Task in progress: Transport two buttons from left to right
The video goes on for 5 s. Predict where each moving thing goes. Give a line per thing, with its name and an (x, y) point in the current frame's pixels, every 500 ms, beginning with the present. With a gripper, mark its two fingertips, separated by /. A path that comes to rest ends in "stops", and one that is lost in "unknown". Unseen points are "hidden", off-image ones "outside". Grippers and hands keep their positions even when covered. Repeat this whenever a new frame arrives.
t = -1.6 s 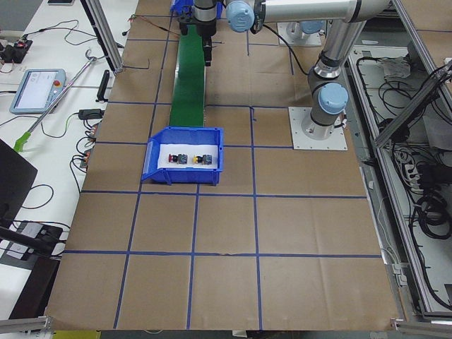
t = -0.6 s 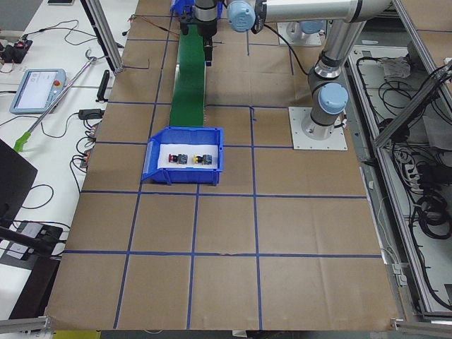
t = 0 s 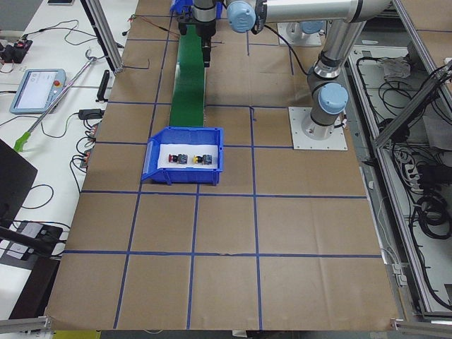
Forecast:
yellow-capped push button: (203, 160) (203, 160) (203, 160) (203, 160) (203, 160) (203, 160) (203, 160) (202, 160) (202, 161) (197, 158) (190, 150)
robot's left gripper: (207, 67)/(206, 53) (204, 91)/(203, 75) (208, 135)/(207, 116) (207, 149)/(207, 130) (205, 157)/(205, 139) (204, 163)/(204, 145) (207, 166)/(207, 149) (206, 170)/(207, 152) (205, 168)/(205, 156) (201, 166)/(202, 158) (191, 157)/(192, 149)

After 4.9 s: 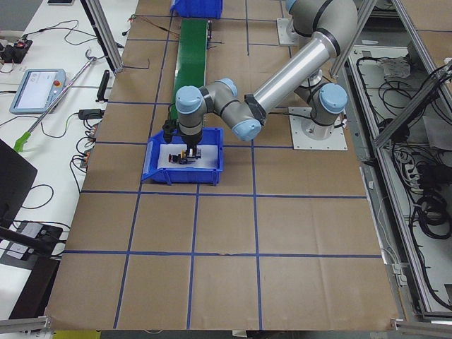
yellow-capped push button: (191, 154) (187, 133) (183, 111) (179, 90) (181, 92) (184, 93) (186, 94) (186, 91) (187, 88) (187, 86) hidden
robot's left gripper: (193, 160)/(194, 152) (182, 140)/(184, 132) (177, 114)/(179, 106) (181, 97)/(182, 90) (184, 101)/(185, 95) (188, 102)/(189, 96) (184, 100)/(185, 86) (181, 84)/(183, 69) (176, 96)/(178, 81) (176, 125)/(178, 107) (178, 143)/(180, 125)

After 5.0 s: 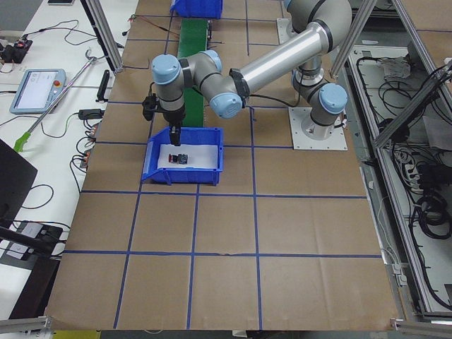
yellow-capped push button: hidden hidden hidden (189, 72) (189, 69) (189, 67) hidden hidden hidden (190, 55) hidden
red-capped push button: (178, 159) (178, 159) (178, 159) (178, 159) (177, 158) (176, 158) (175, 140) (174, 122) (174, 104) (180, 93) (183, 100)
robot's left gripper: (178, 144)/(180, 126) (176, 156)/(178, 138) (177, 164)/(180, 147) (177, 168)/(179, 151) (176, 168)/(178, 154) (174, 163)/(175, 155) (172, 150)/(173, 142) (172, 136)/(173, 128) (171, 110)/(173, 103) (179, 98)/(180, 92) (183, 106)/(184, 100)
robot's right gripper: outside outside outside outside outside outside outside outside (212, 4)/outside (208, 11)/(208, 2) (204, 14)/(205, 5)

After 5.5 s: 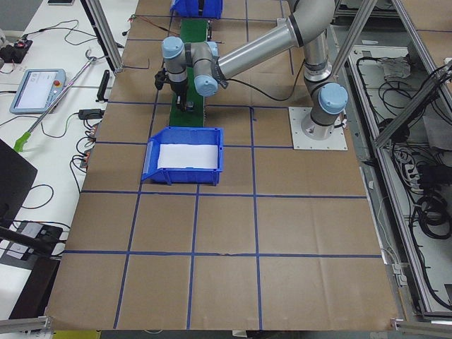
yellow-capped push button: hidden hidden hidden (191, 43) (191, 40) (191, 38) (191, 36) (191, 34) (192, 32) hidden hidden
red-capped push button: (185, 106) (186, 103) (186, 100) (186, 97) (187, 95) (187, 92) (187, 90) (187, 87) (188, 85) (188, 82) (188, 79)
robot's left gripper: (183, 111)/(185, 104) (179, 108)/(182, 94) (184, 89)/(187, 74) (197, 71)/(199, 57) (202, 64)/(204, 50) (202, 63)/(205, 49) (203, 63)/(206, 49) stops
robot's right gripper: (199, 15)/(200, 7) (199, 16)/(199, 8) (199, 19)/(199, 10) (196, 23)/(197, 14) (193, 27)/(194, 18) (191, 31)/(192, 22) (191, 35)/(193, 27) (192, 37)/(193, 29) (192, 38)/(193, 30) (193, 31)/(194, 27) (193, 1)/outside

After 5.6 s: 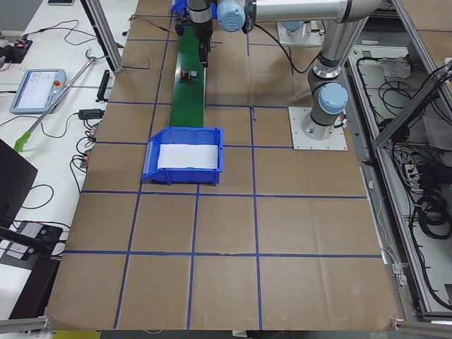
red-capped push button: (189, 75) (189, 72) (189, 70) (189, 68) (189, 65) (190, 63) (190, 61) (190, 58) (190, 56) (190, 54) (191, 52)
robot's right gripper: outside outside (212, 2)/outside (213, 5)/(212, 2) (213, 5)/outside (212, 4)/outside outside outside outside outside outside

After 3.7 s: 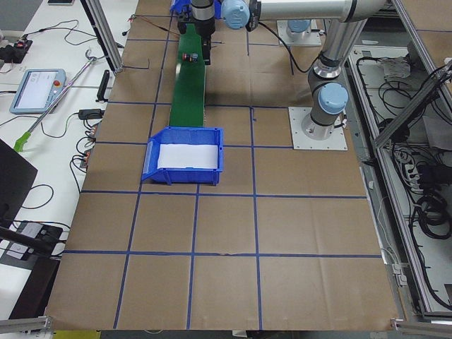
red-capped push button: (190, 57) (190, 55) (191, 53) (191, 51) (191, 48) (191, 46) (191, 44) (191, 42) (191, 40) stops
robot's right gripper: outside outside outside outside outside outside outside (201, 5)/outside (196, 20)/(198, 11) (194, 30)/(196, 22) (193, 38)/(194, 29)

